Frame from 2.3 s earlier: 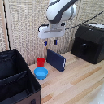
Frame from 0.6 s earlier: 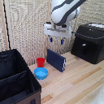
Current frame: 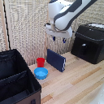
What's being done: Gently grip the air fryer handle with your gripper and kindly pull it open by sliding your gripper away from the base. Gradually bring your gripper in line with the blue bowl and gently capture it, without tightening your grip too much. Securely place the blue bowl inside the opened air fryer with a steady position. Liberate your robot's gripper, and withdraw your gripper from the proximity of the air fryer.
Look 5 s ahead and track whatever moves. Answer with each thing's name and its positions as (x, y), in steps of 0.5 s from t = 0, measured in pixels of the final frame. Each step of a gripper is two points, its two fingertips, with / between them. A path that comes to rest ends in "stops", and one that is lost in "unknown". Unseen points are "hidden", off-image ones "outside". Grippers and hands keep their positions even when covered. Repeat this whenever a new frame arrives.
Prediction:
black air fryer basket: (89, 48) (89, 48) (89, 48) (89, 48) (89, 48) (89, 48) (89, 48) (89, 48) (89, 48) (88, 49) (85, 50)
gripper: (64, 42)/(55, 40) (67, 45)/(59, 43) (73, 48)/(66, 46) (78, 50)/(71, 47) (83, 50)/(76, 47) (88, 50)/(81, 48) (86, 50)/(82, 49) (86, 50)/(82, 49) (85, 51)/(82, 50) (83, 51)/(79, 50) (80, 52)/(77, 51)

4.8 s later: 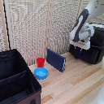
black air fryer basket: (87, 49) (84, 51) (81, 53) (80, 55) (79, 57) stops
gripper: (82, 52)/(78, 51) (78, 53)/(75, 51) (74, 56)/(71, 54) (71, 60)/(68, 58) (71, 60)/(67, 58) (73, 54)/(66, 50) (75, 44)/(68, 41) (75, 41)/(66, 39) (73, 42)/(63, 41) (70, 46)/(60, 45) (65, 51)/(54, 51)

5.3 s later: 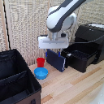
blue bowl: (41, 73) (41, 73) (41, 73) (41, 73) (41, 73) (42, 73) (42, 65) (42, 54) (44, 43) (49, 32) (58, 28)
gripper: (59, 54)/(49, 55) (54, 61)/(44, 62) (53, 66)/(43, 66) (52, 71)/(42, 71) (53, 74)/(45, 75) (51, 75)/(48, 75) (49, 71)/(49, 71) (48, 58)/(48, 58) (50, 44)/(50, 44) (56, 34)/(55, 34) (63, 30)/(62, 30)

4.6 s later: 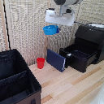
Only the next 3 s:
blue bowl: (51, 30) (59, 28) (68, 29) (74, 37) (75, 46) (75, 52) (74, 53)
gripper: (57, 33)/(57, 33) (65, 29)/(64, 29) (74, 31)/(74, 31) (80, 39)/(80, 39) (81, 48)/(81, 48) (81, 54)/(80, 54) (83, 53)/(81, 53)

